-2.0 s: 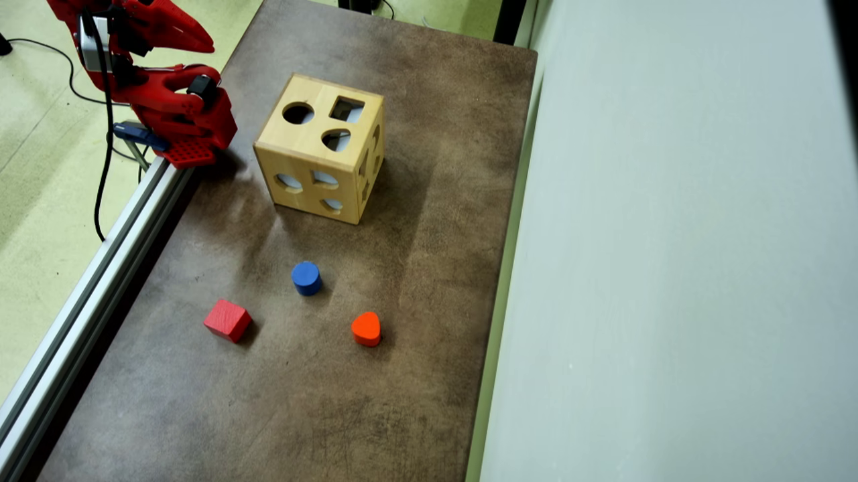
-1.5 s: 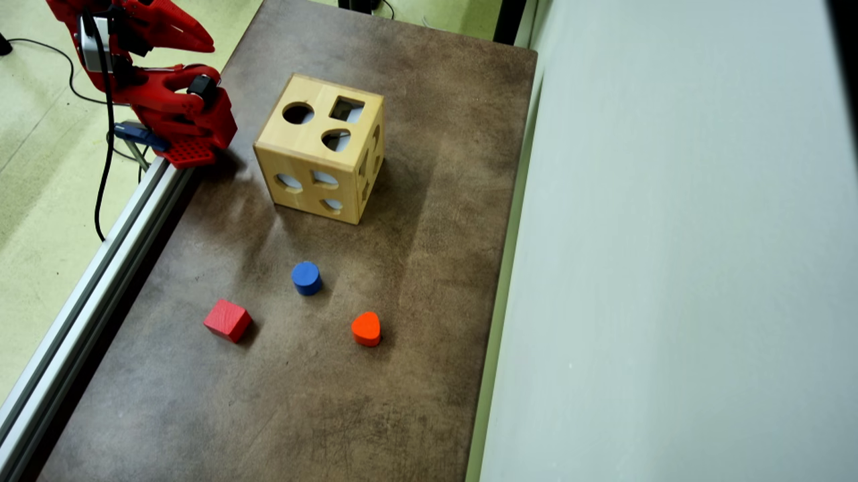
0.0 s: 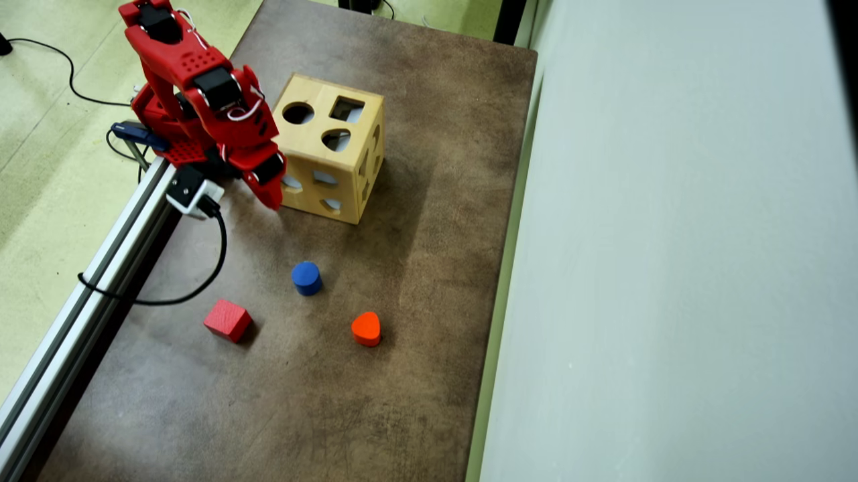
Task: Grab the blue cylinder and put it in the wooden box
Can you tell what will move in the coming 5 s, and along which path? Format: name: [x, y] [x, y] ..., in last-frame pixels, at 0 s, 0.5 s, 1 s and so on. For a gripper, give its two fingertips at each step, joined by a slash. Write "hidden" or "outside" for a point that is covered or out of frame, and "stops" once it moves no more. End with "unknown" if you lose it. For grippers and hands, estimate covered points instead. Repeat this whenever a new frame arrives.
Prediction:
gripper: [275, 211]/[274, 209] [282, 233]/[281, 232] [277, 241]/[276, 240] [284, 253]/[275, 243] [287, 260]/[275, 247] [293, 271]/[278, 253] [292, 266]/[275, 246] [292, 262]/[275, 242] [293, 266]/[276, 245] [295, 269]/[278, 249] [295, 273]/[279, 253]

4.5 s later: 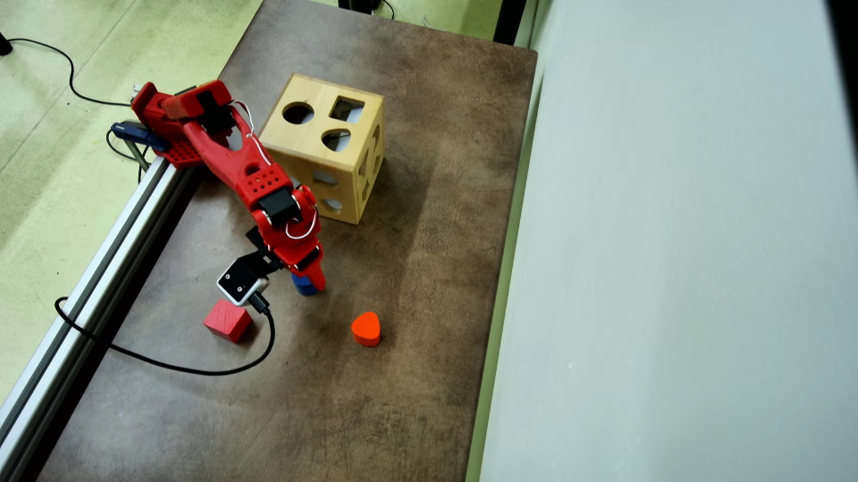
blue cylinder: [307, 278] [307, 278] [307, 278] [307, 278] [306, 278] [306, 277] [306, 277] [302, 269] [292, 249] [291, 213] [300, 155]
gripper: [295, 269]/[278, 249] [295, 273]/[279, 253] [295, 275]/[279, 255] [295, 275]/[279, 255] [297, 278]/[285, 262] [297, 278]/[286, 264] [297, 278]/[286, 264] [294, 273]/[284, 259] [291, 258]/[279, 244] [278, 220]/[266, 208] [306, 166]/[290, 160]

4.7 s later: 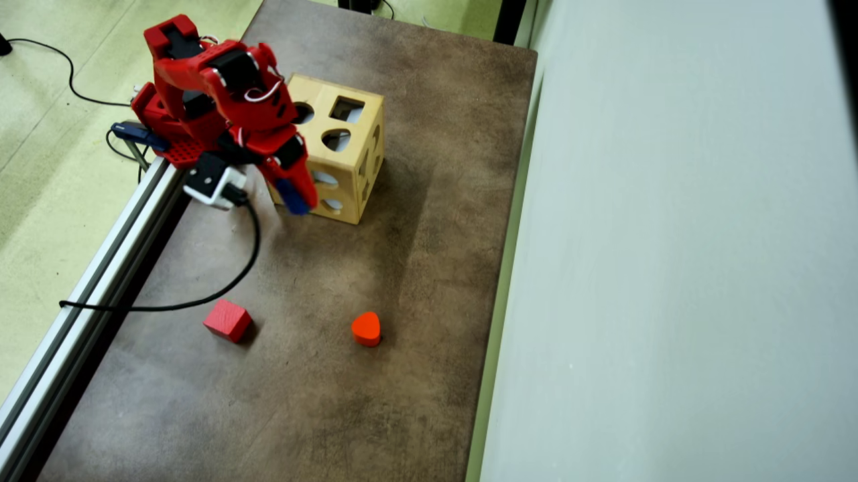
blue cylinder: [294, 194] [304, 129] [302, 120] [299, 111] [298, 106] hidden hidden hidden hidden hidden hidden
gripper: [291, 202]/[277, 192] [304, 139]/[287, 135] [296, 110]/[277, 109] [292, 108]/[273, 107] [290, 106]/[270, 105] [289, 107]/[270, 106] [289, 107]/[262, 104] [289, 104]/[262, 102] [278, 97]/[278, 97] [243, 64]/[243, 65] [221, 49]/[221, 49]

